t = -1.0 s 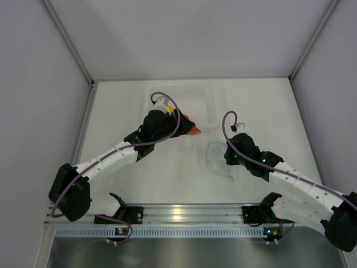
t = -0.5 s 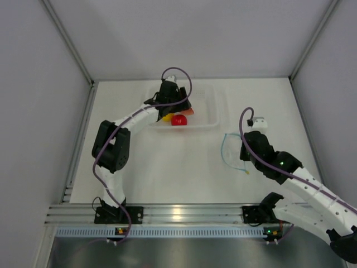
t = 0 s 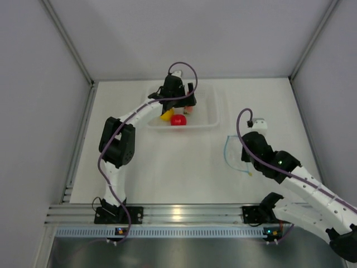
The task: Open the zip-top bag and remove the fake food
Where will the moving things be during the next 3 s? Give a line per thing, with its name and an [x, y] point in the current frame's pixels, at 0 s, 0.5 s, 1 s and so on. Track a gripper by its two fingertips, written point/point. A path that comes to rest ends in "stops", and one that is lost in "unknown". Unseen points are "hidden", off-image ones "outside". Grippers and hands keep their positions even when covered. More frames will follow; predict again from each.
clear zip-top bag with blue seal: [240, 155] [247, 156] [247, 145] stops
robot's left gripper: [178, 104]/[195, 102] [166, 100]/[184, 98] [144, 121]/[164, 119] [126, 138]/[146, 135] [94, 147]/[116, 141] [83, 157]/[105, 151] unknown
robot's right gripper: [245, 149]/[245, 149] [249, 145]/[250, 145] [251, 146]/[251, 146] [250, 133]/[262, 134] [258, 136]/[282, 139] [270, 139]/[294, 143] unknown

